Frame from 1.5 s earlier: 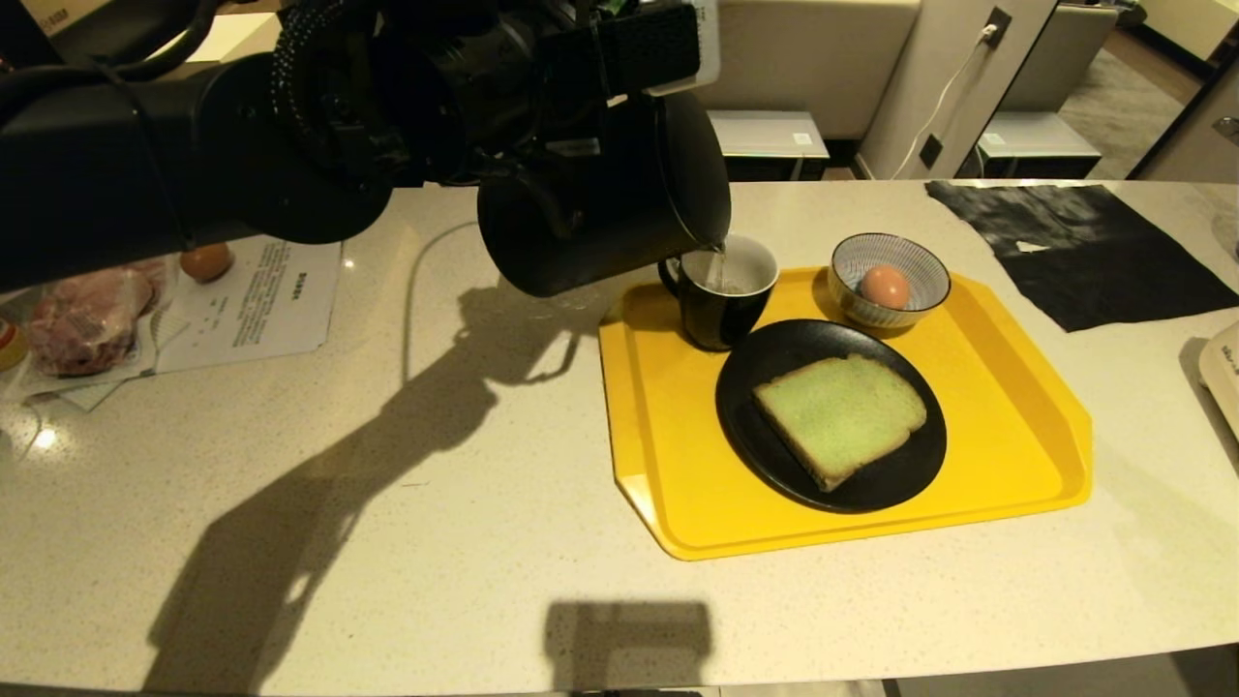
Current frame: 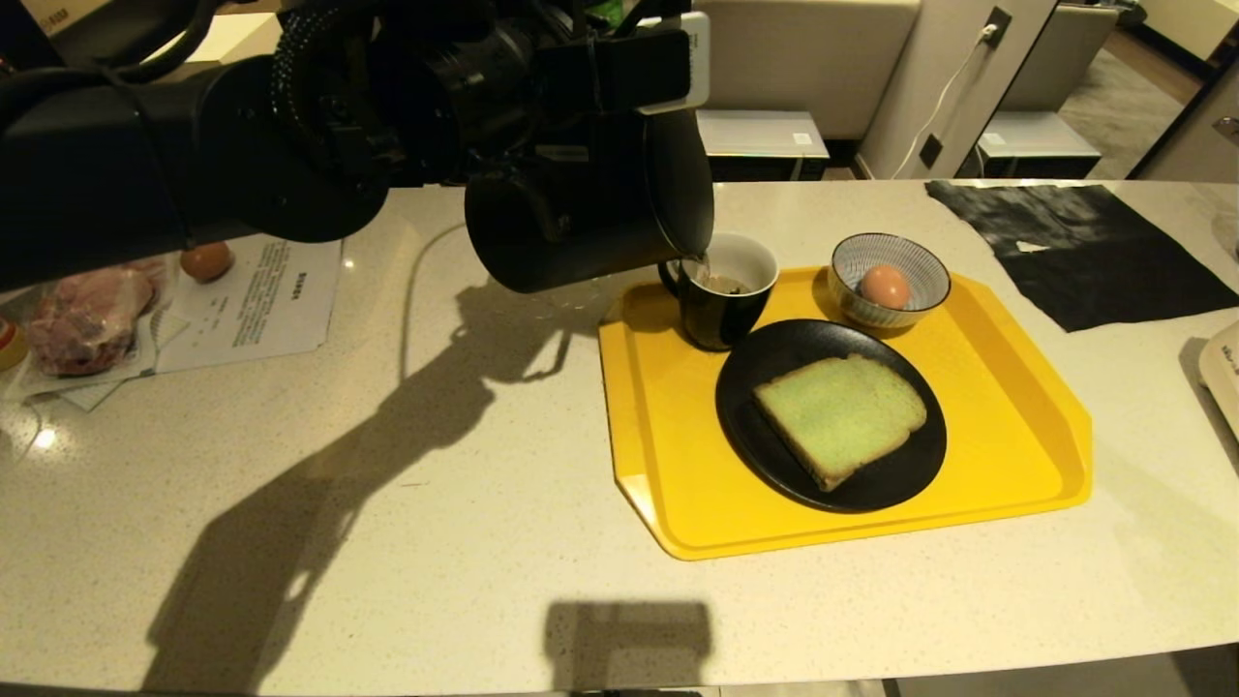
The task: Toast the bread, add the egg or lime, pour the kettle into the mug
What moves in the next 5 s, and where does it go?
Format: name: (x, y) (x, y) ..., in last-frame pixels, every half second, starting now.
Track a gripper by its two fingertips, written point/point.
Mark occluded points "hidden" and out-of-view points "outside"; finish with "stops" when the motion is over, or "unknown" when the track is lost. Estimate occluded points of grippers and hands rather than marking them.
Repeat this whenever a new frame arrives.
black electric kettle: (585, 188) (582, 186) (580, 185) (579, 184) (576, 177) (546, 153) (488, 116) (480, 102) (505, 104) (520, 136) (528, 187)
robot's left gripper: (598, 18)/(603, 53) (595, 16)/(600, 51) (590, 11)/(595, 47) (590, 10)/(595, 46) (588, 9)/(594, 45) outside/(566, 18) outside outside outside (396, 62)/(423, 63) (417, 114)/(441, 117)

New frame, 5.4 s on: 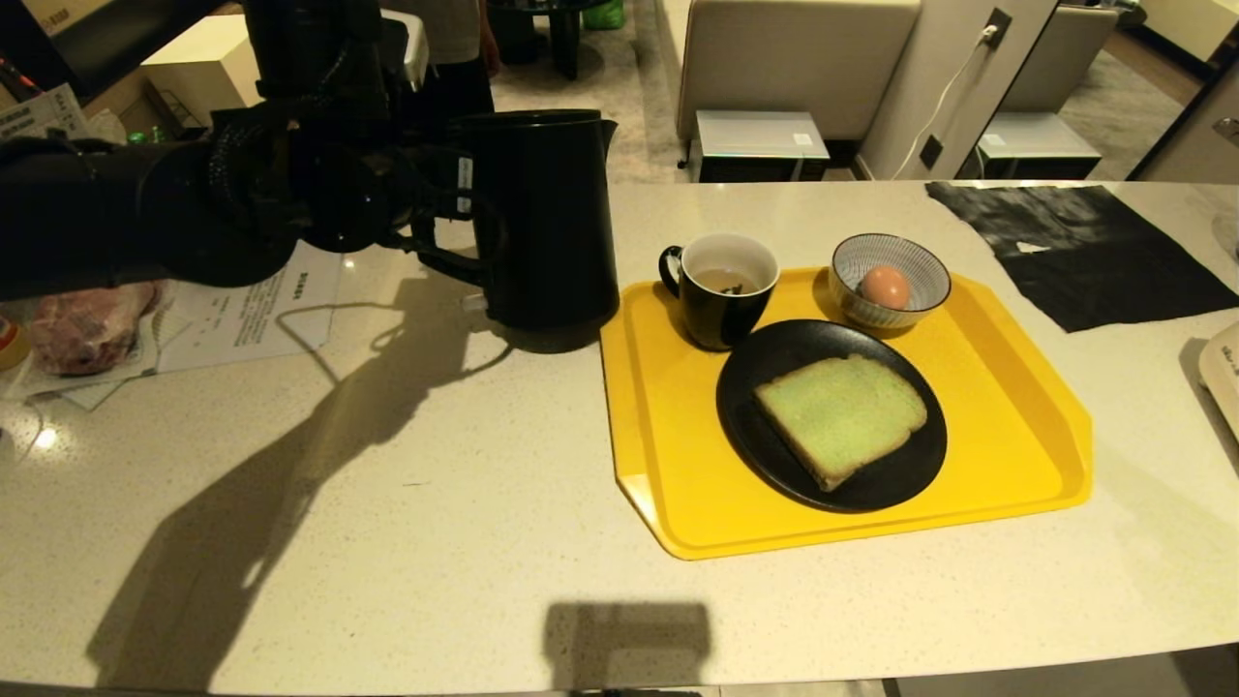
black electric kettle: (534, 228) (472, 243) (453, 253) (459, 252) stops
robot's left gripper: (416, 164)/(440, 167) (340, 147)/(367, 157) (328, 183)/(355, 190) (327, 196)/(354, 202) (320, 192)/(348, 197) (302, 198)/(372, 210) (276, 205)/(384, 224) (192, 222)/(293, 244) (184, 315)/(187, 316) (139, 470)/(142, 471) (49, 683)/(52, 684)

